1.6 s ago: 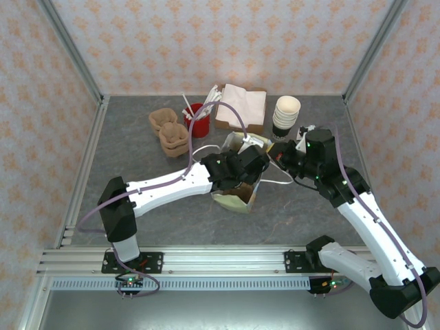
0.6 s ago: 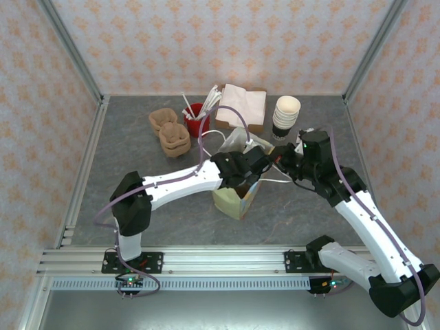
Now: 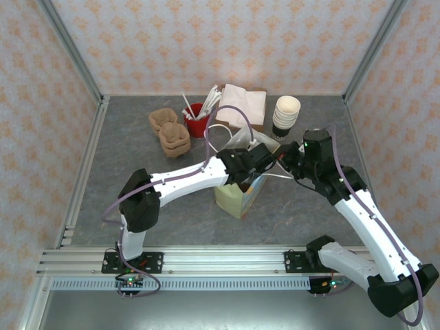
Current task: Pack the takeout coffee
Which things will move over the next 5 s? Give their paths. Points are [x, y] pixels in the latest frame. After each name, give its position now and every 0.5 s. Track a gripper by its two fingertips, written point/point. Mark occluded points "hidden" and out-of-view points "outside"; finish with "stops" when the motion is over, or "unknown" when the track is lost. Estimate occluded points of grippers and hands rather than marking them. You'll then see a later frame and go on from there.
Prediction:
robot's left gripper: [241, 166]/[256, 173] [244, 167]/[259, 174] [245, 161]/[262, 169] [241, 156]/[264, 167] [238, 147]/[263, 158] [238, 131]/[264, 140] [243, 128]/[261, 136] [245, 155]/[259, 165] [243, 159]/[258, 174] [240, 163]/[255, 180] [240, 169]/[256, 189]

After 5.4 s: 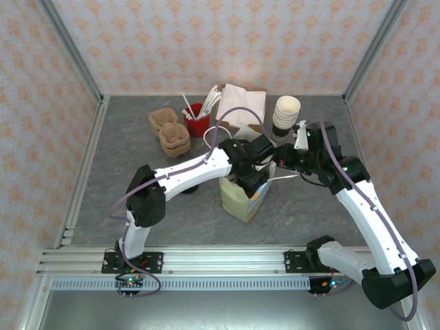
paper bag with white handles: [247, 173] [248, 171] [246, 170] [246, 170] [247, 169] [247, 169] [248, 169] [249, 169] [254, 166] [264, 160] [272, 157]
green coffee cup with black lid: hidden hidden [252, 173] [253, 171] [254, 170] [254, 168] [255, 165] [255, 162] [255, 155] [253, 145] [240, 145]
brown pulp cup carrier: [246, 185] [247, 183] [248, 182] [248, 181] [248, 180] [248, 179] [249, 177] [250, 176] [254, 172] [261, 165] [268, 160]
robot's left gripper: [244, 168]/[259, 185] [247, 168]/[259, 180] [246, 162]/[259, 174] [246, 159]/[259, 170] [245, 158]/[259, 168] [247, 161]/[262, 168] [241, 163]/[257, 168] [245, 155]/[262, 157] [243, 150]/[261, 151] [240, 140]/[258, 141] [225, 132]/[243, 132]
robot's right gripper: [273, 154]/[273, 154] [273, 153]/[273, 153] [272, 153]/[272, 153] [272, 153]/[272, 153] [272, 154]/[272, 154] [272, 156]/[272, 156] [274, 155]/[274, 155] [279, 154]/[279, 154] [286, 151]/[286, 151] [294, 150]/[294, 150] [308, 149]/[308, 149]

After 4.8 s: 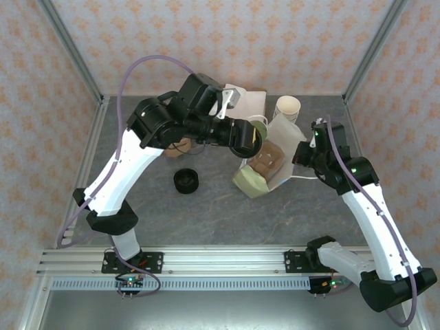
green coffee cup with black lid: [249, 140] [226, 154] [212, 175] [220, 187] [220, 194] [221, 190] stops
brown pulp cup carrier: [267, 160] [270, 160] [274, 164] [276, 166] [276, 166] [276, 166] [276, 166] [276, 167] [276, 167] [276, 167] [272, 165]
robot's left gripper: [233, 135]/[251, 136] [203, 138]/[221, 136] [201, 172]/[219, 168] [210, 185]/[227, 182] [211, 191]/[227, 189] [210, 188]/[229, 186] [210, 184]/[229, 183] [207, 183]/[229, 182] [205, 174]/[229, 176] [206, 182]/[228, 188] [209, 181]/[230, 186]

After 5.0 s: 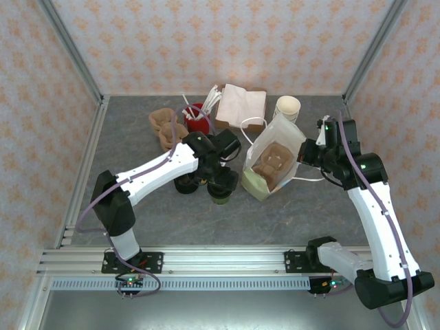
paper bag with white handles: [273, 157] [273, 157] [273, 157] [273, 157] [272, 158] [269, 161] [259, 164] [241, 166] [230, 167] stops
green coffee cup with black lid: [220, 190] [220, 190] [220, 190] [218, 191] [218, 190] [208, 170] [199, 142] [202, 125] [205, 127] [215, 139] [224, 151]
brown pulp cup carrier: [272, 165] [272, 165] [272, 165] [273, 165] [271, 167] [269, 169] [262, 171] [244, 173] [232, 174] stops
robot's left gripper: [209, 181]/[230, 186] [208, 183]/[229, 189] [209, 184]/[229, 190] [209, 184]/[229, 190] [211, 184]/[227, 190] [201, 169]/[219, 173] [186, 129]/[207, 131] [185, 123]/[206, 124] [189, 123]/[210, 125] [210, 149]/[229, 154] [214, 155]/[232, 161]
robot's right gripper: [303, 150]/[303, 150] [303, 150]/[303, 150] [303, 150]/[303, 150] [303, 150]/[303, 150] [302, 150]/[302, 150] [297, 146]/[297, 146] [285, 142]/[285, 142] [260, 143]/[260, 143] [250, 143]/[250, 143] [250, 142]/[250, 142] [255, 143]/[255, 143]

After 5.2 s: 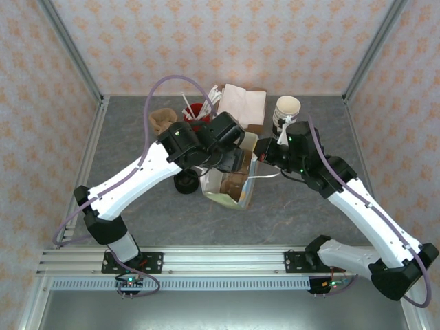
green coffee cup with black lid: [228, 155] hidden [238, 171] [238, 168] [239, 166] [240, 165] [240, 164] hidden hidden hidden hidden
robot's left gripper: [217, 153]/[236, 159] [224, 160]/[242, 166] [229, 164]/[246, 171] [228, 162]/[245, 168] [232, 159]/[248, 165] [233, 159]/[249, 166] [231, 155]/[248, 161] [228, 155]/[245, 160] [224, 148]/[241, 153] [220, 153]/[237, 158] [220, 153]/[237, 158]
robot's right gripper: [255, 146]/[255, 146] [256, 150]/[256, 150] [256, 150]/[256, 150] [255, 150]/[255, 150] [268, 152]/[270, 154] [276, 136]/[287, 140] [263, 138]/[274, 139] [257, 135]/[266, 135] [254, 131]/[254, 131] [247, 130]/[247, 130] [246, 135]/[246, 135]

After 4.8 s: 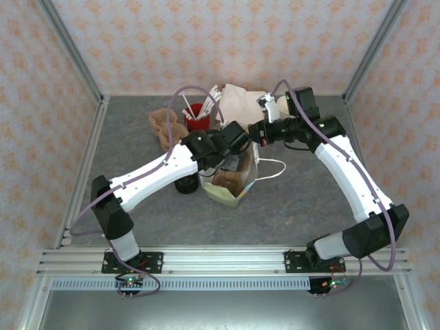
green coffee cup with black lid: hidden hidden hidden hidden hidden [229, 166] [232, 170] [232, 168] hidden hidden [240, 159]
robot's left gripper: [219, 153]/[236, 159] [221, 155]/[238, 160] [220, 162]/[236, 167] [220, 161]/[236, 166] [217, 154]/[234, 158] [219, 161]/[235, 165] [222, 162]/[238, 167] [223, 163]/[238, 168] [228, 158]/[243, 163] [231, 154]/[248, 159] [233, 146]/[255, 151]
robot's right gripper: [246, 134]/[246, 134] [246, 136]/[246, 136] [247, 137]/[247, 137] [248, 137]/[248, 137] [250, 143]/[250, 143] [247, 143]/[247, 143] [248, 144]/[248, 144] [251, 143]/[253, 143] [258, 143]/[269, 142] [265, 142]/[277, 142] [262, 135]/[275, 138]

